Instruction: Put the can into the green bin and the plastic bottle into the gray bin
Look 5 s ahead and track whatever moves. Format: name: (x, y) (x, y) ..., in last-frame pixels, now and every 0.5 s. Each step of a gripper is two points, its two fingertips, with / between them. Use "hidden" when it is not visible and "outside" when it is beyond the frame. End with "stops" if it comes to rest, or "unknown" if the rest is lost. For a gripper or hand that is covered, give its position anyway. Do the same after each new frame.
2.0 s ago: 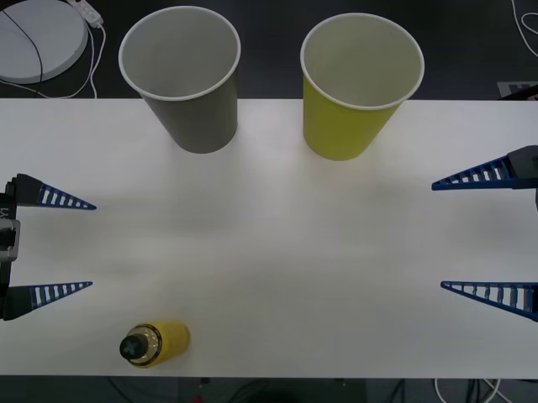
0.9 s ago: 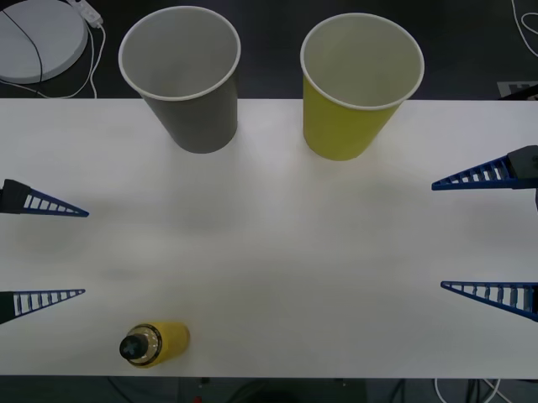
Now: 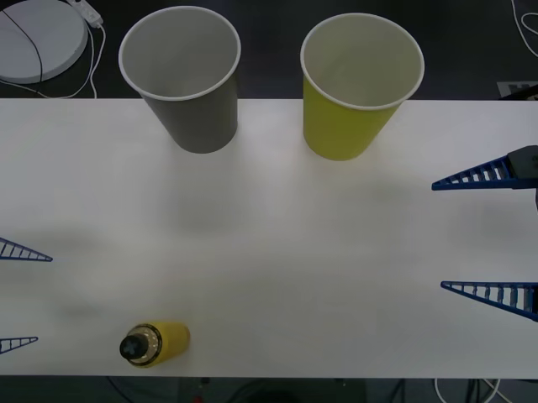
robot's left gripper: (35, 336)/(51, 262) (34, 368)/(50, 292) (40, 385)/(55, 308) (63, 390)/(74, 314) (92, 390)/(99, 315) (116, 387)/(120, 314) (141, 380)/(143, 309) (165, 373)/(165, 303) (176, 374)/(176, 304) (178, 359)/(178, 322) (178, 350)/(178, 330)

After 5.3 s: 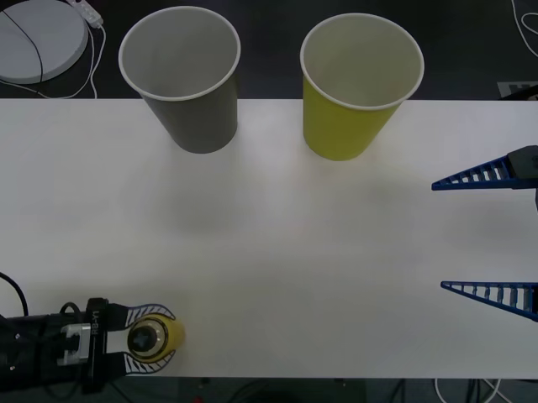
yellow plastic bottle with black cap: (156, 338) (148, 331) (144, 304) (129, 275) (101, 254) (81, 237) (66, 219) (45, 205) (24, 189) (12, 169) (11, 140)
robot's left gripper: (178, 346)/(178, 326) (171, 339)/(171, 319) (170, 308)/(167, 288) (158, 272)/(150, 254) (130, 244)/(119, 228) (110, 224)/(98, 210) (97, 201)/(84, 189) (79, 187)/(65, 175) (60, 176)/(46, 164) (46, 155)/(32, 143) (40, 129)/(27, 117)

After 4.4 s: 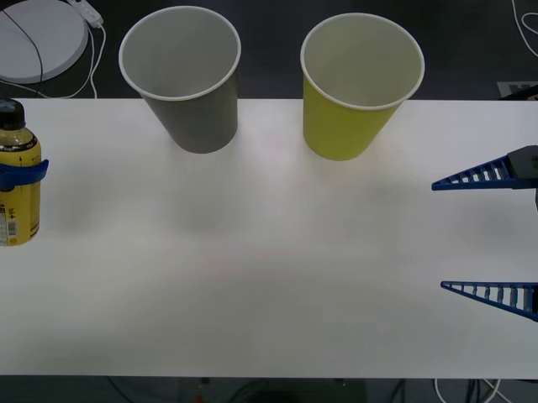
yellow plastic bottle with black cap: (12, 175) (11, 146) (10, 117) (19, 89) (47, 63) (74, 38) (103, 16) (131, 4) (152, 7) (162, 32) (173, 56)
robot's left gripper: (47, 160)/(34, 148) (41, 135)/(28, 122) (39, 107)/(26, 95) (53, 83)/(41, 70) (78, 51)/(67, 38) (110, 27)/(100, 14) (142, 5)/outside outside outside outside (213, 10)/outside

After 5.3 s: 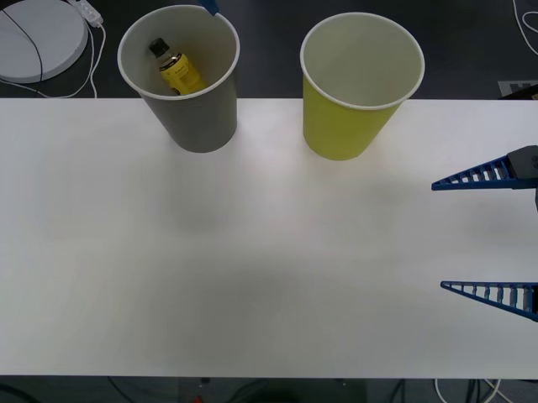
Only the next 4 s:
yellow plastic bottle with black cap: (180, 72) (175, 78) (171, 82) (176, 76) (175, 85) stops
robot's left gripper: (213, 10)/outside (204, 12)/outside (182, 38)/outside (153, 69)/(121, 22) (133, 107)/(101, 56) (112, 153)/(91, 96) (93, 205)/(85, 140) (74, 251)/(75, 179) (64, 273)/(71, 195)

